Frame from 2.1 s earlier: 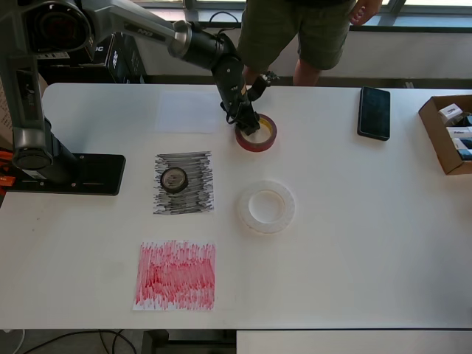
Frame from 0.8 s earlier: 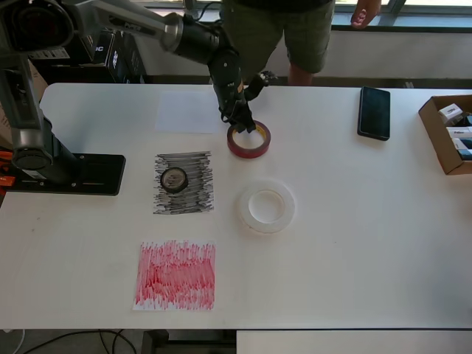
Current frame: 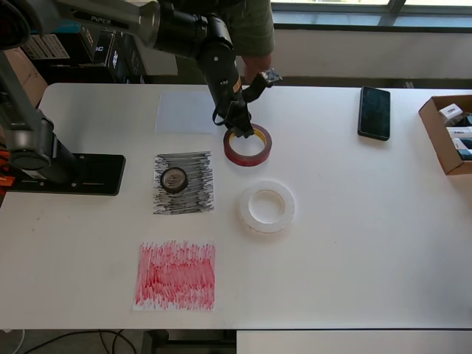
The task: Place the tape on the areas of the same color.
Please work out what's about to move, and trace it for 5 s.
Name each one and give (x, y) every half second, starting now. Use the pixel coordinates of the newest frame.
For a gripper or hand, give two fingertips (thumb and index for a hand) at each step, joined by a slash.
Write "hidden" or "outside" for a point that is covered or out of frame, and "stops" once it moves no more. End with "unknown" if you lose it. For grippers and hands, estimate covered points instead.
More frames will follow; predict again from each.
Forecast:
red tape roll: (248, 145) (250, 150) (250, 150) (243, 165) (224, 195) (204, 226) (184, 256) (181, 261) (178, 266) (178, 270) (182, 273)
person's hand: outside outside outside (323, 4)/(326, 9) (317, 3)/(320, 7) (311, 2)/(314, 6) (305, 1)/(308, 4) (308, 2)/(311, 6) (311, 4)/(313, 8) stops
robot's right gripper: (237, 127)/(239, 130) (242, 131)/(244, 134) (242, 131)/(244, 135) (238, 142)/(240, 146) (232, 142)/(234, 146) (213, 183)/(214, 188) (183, 226)/(185, 231) (159, 244)/(161, 248) (162, 251)/(165, 254) (165, 249)/(168, 252) (172, 255)/(175, 258)

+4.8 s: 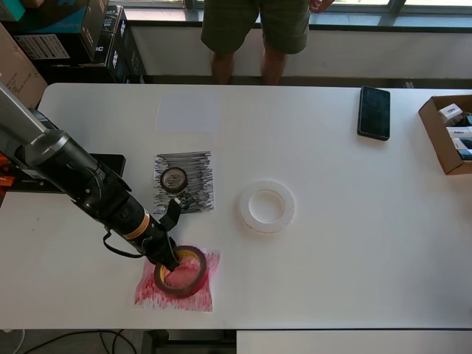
red tape roll: (181, 272) (183, 274) (183, 274) (180, 271) (170, 266) stops
robot's right gripper: (169, 253)/(172, 256) (170, 254)/(173, 257) (168, 255)/(170, 258) (163, 250)/(168, 256) (157, 245)/(162, 252) (152, 237)/(158, 244) (161, 206)/(168, 213) (207, 180)/(212, 188) (240, 196)/(243, 205) (248, 193)/(252, 201) (249, 189)/(255, 196)

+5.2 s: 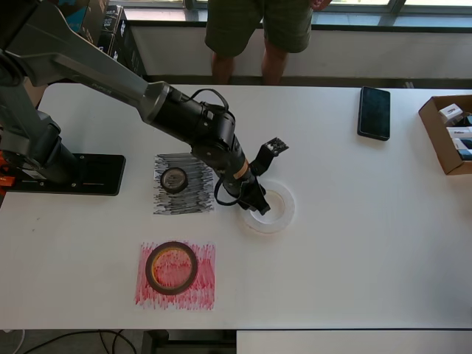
white tape roll: (267, 206) (267, 206) (267, 206) (267, 206) (267, 207) (268, 209) (268, 211) (267, 214) (262, 212) (253, 192) (244, 159)
robot's right gripper: (250, 196)/(256, 202) (249, 193)/(256, 199) (245, 192)/(258, 201) (237, 186)/(250, 194) (239, 186)/(252, 194) (246, 193)/(259, 202) (246, 196)/(251, 200) (245, 196)/(250, 200) (244, 198)/(249, 202) (235, 170)/(240, 174) (226, 141)/(231, 143)

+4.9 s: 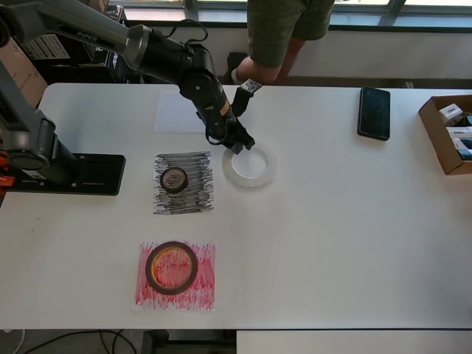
white tape roll: (249, 164) (223, 140) (204, 114) (182, 121) (185, 113) stops
small black tape roll: (174, 180) (174, 180) (174, 180) (174, 180) (174, 180) (174, 180) (228, 186) (295, 203) (276, 236) stops
person's hand: outside (342, 4)/(345, 9) (341, 9)/(345, 14) (339, 8)/(342, 12) (330, 23)/(335, 27) (247, 112)/(240, 118) (240, 171)/(231, 179) (303, 155)/(304, 163) (320, 42)/(325, 50) (355, 6)/(360, 11) (362, 13)/(364, 18)
robot's right gripper: (232, 144)/(236, 147) (201, 122)/(206, 124) (183, 97)/(188, 99) (161, 110)/(166, 111) (169, 102)/(174, 104) (169, 98)/(174, 99) (169, 102)/(174, 103) (169, 102)/(174, 103) (164, 103)/(175, 106) (180, 91)/(192, 95) (192, 96)/(201, 105)

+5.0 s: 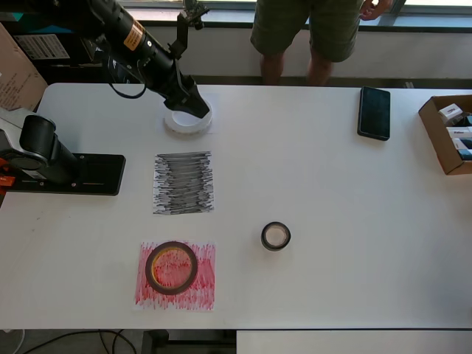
person's hand: (362, 13)/(364, 18) (372, 11)/(375, 16) (368, 14)/(372, 18) (364, 12)/(368, 16) (364, 12)/(367, 17) (360, 13)/(364, 18) (359, 13)/(363, 18) (361, 14)/(365, 18) stops
robot's right gripper: (192, 96)/(201, 105) (152, 201)/(157, 217) (104, 215)/(103, 233) (139, 181)/(139, 196) (150, 114)/(155, 120) (132, 102)/(133, 105) (130, 111)/(129, 115) (168, 154)/(171, 162) (207, 177)/(216, 187) (242, 182)/(248, 196) (238, 184)/(241, 200)

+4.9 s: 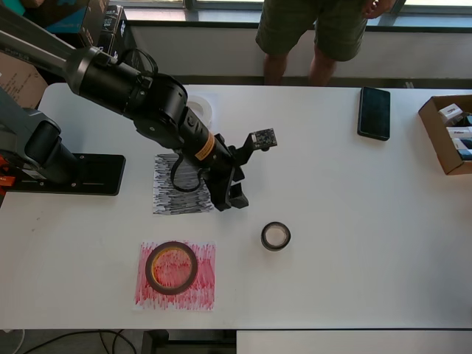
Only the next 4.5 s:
small black tape roll: (276, 236) (276, 236) (276, 236) (276, 236) (276, 236) (277, 237) (278, 238) (279, 239) (278, 239) (267, 220)
robot's right gripper: (240, 182)/(243, 198) (250, 196)/(254, 211) (259, 198)/(267, 211) (262, 218)/(270, 231) (268, 218)/(277, 231) (271, 224)/(278, 234) (269, 225)/(274, 233) (268, 227)/(272, 233) (269, 226)/(271, 229) (262, 216)/(263, 219)

